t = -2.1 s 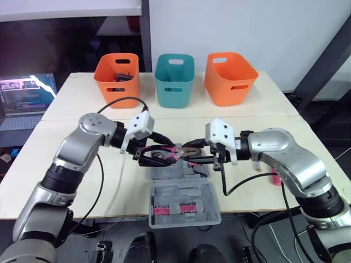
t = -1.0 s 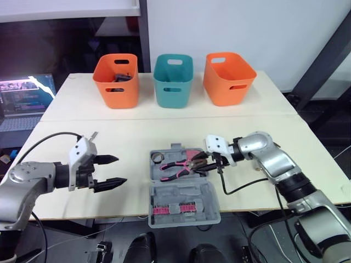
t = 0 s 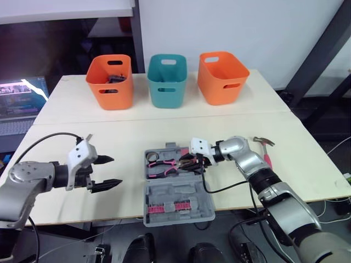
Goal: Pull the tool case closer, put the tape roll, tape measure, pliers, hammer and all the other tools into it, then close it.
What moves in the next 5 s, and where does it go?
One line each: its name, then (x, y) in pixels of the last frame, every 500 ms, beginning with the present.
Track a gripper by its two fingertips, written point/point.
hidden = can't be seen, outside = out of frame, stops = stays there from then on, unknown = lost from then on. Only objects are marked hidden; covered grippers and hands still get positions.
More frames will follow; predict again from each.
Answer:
left gripper: (115, 159)/(123, 180) (115, 159)/(123, 180) (115, 159)/(124, 180) (119, 158)/(127, 179) (123, 158)/(131, 179) (119, 157)/(128, 176) (82, 154)/(97, 167) (59, 154)/(78, 162) (68, 156)/(84, 163) (93, 158)/(104, 165) (118, 159)/(123, 167)
right gripper: (179, 159)/(180, 168) (178, 154)/(180, 169) (176, 151)/(179, 169) (174, 155)/(177, 167) (173, 159)/(175, 166) (183, 163)/(182, 167) (241, 167)/(227, 174) (285, 169)/(261, 177) (287, 165)/(263, 174) (258, 159)/(242, 172) (230, 153)/(221, 171)

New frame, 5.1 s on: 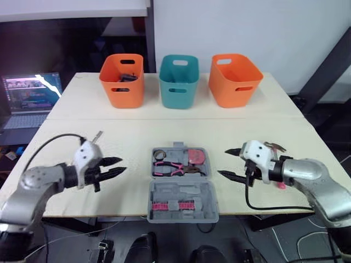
pink and black pliers: (174, 169) (174, 169) (174, 169) (176, 169) (177, 169) (178, 167) (182, 160) (181, 153) stops
grey tool case: (181, 186) (181, 186) (182, 185) (182, 185) (182, 185) (183, 183) (186, 174) (185, 167) (184, 166) (184, 168) (184, 169)
black tape roll: (156, 156) (156, 156) (159, 155) (157, 155) (158, 155) (160, 154) (165, 146) (164, 141) (163, 141) stops
pink tape measure: (194, 157) (194, 157) (195, 156) (194, 155) (194, 155) (197, 155) (200, 149) (198, 143) stops
left gripper: (123, 159)/(127, 168) (144, 179)/(145, 181) (156, 177)/(157, 179) (156, 173)/(157, 175) (152, 177)/(153, 179) (154, 177)/(156, 178) (160, 167)/(161, 168) (160, 160)/(160, 162) (159, 160)/(159, 161) (158, 163)/(158, 164) (158, 164)/(159, 165)
right gripper: (224, 152)/(217, 171) (218, 178)/(217, 180) (208, 175)/(208, 177) (207, 176)/(206, 178) (206, 176)/(205, 178) (207, 176)/(206, 177) (209, 169)/(209, 170) (207, 161)/(206, 162) (206, 160)/(205, 161) (207, 162)/(207, 164) (208, 163)/(207, 164)

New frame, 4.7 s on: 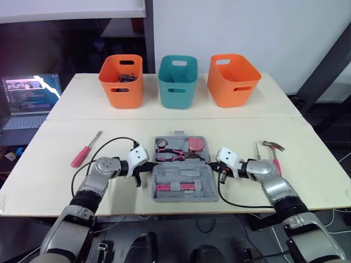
small clear screwdriver: (259, 158) (259, 158) (259, 158) (259, 158) (259, 158) (259, 158) (259, 158) (259, 158) (261, 158) (255, 165) (247, 173)
left gripper: (157, 164)/(158, 165) (159, 164)/(160, 165) (144, 160)/(145, 161) (104, 156)/(113, 162) (81, 148)/(98, 159) (126, 136)/(136, 152) (177, 132)/(179, 156) (172, 136)/(175, 161) (166, 139)/(173, 162) stops
right gripper: (208, 163)/(208, 164) (208, 163)/(207, 164) (223, 164)/(223, 166) (267, 175)/(254, 180) (307, 185)/(281, 191) (312, 181)/(282, 184) (299, 167)/(269, 169) (286, 152)/(260, 153) (272, 154)/(250, 155) (257, 163)/(243, 164) (240, 172)/(235, 173)

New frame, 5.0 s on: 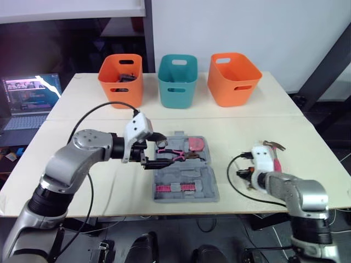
small clear screwdriver: (248, 173) (239, 174) (237, 172) (234, 171) (233, 170) (239, 176) (239, 172) (241, 170) stops
left gripper: (167, 139)/(175, 162) (165, 141)/(173, 164) (158, 145)/(165, 169) (150, 150)/(158, 173) (147, 151)/(156, 174) (148, 150)/(157, 173) (149, 148)/(158, 171) (151, 145)/(160, 169) (154, 144)/(162, 168) (153, 148)/(159, 172) (151, 147)/(158, 171)
right gripper: (241, 172)/(236, 173) (234, 172)/(228, 174) (239, 169)/(230, 175) (243, 166)/(233, 175) (237, 169)/(232, 173) (240, 173)/(235, 174) (241, 170)/(236, 172) (241, 168)/(236, 170) (245, 155)/(231, 163) (250, 167)/(236, 178) (241, 166)/(232, 173)

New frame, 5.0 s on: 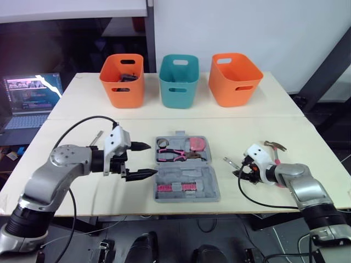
grey tool case: (185, 169) (185, 169) (185, 169) (184, 169) (182, 169) (180, 168) stops
small clear screwdriver: (241, 170) (241, 166) (209, 158) (184, 158) (178, 165) (173, 170) (173, 169) (172, 169) stops
left gripper: (151, 147)/(158, 171) (147, 148)/(154, 172) (131, 155)/(139, 177) (122, 159)/(130, 181) (122, 162)/(131, 184) (123, 164)/(132, 187) (124, 163)/(134, 186) (125, 160)/(134, 182) (127, 160)/(135, 182) (125, 159)/(134, 181) (118, 156)/(128, 176)
right gripper: (241, 166)/(232, 173) (239, 162)/(234, 166) (207, 155)/(204, 158) (182, 156)/(181, 160) (176, 162)/(175, 166) (171, 167)/(171, 171) (171, 167)/(170, 171) (170, 158)/(171, 166) (169, 164)/(169, 167) (170, 164)/(170, 167) (196, 167)/(191, 169)

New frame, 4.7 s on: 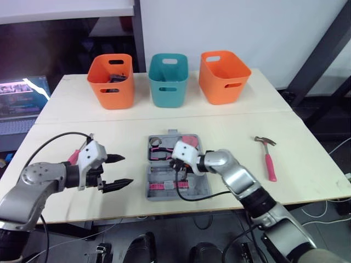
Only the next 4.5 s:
small clear screwdriver: (168, 170) (171, 170) (173, 170) stops
pink-handled hammer: (276, 163) (276, 163) (276, 163) (276, 163) (276, 163) (276, 163) (276, 163) (276, 161) (268, 157) (240, 169)
left gripper: (125, 158)/(133, 180) (114, 154)/(124, 173) (103, 150)/(115, 166) (92, 146)/(106, 159) (147, 142)/(151, 165) (159, 145)/(160, 171) (155, 145)/(159, 171) (151, 144)/(156, 169) stops
right gripper: (170, 162)/(170, 165) (214, 169)/(205, 172) (257, 177)/(239, 179) (301, 184)/(274, 186) (304, 164)/(276, 166) (297, 144)/(271, 147) (282, 152)/(264, 154) (276, 151)/(270, 153) (267, 147)/(261, 148) (238, 159)/(232, 160)

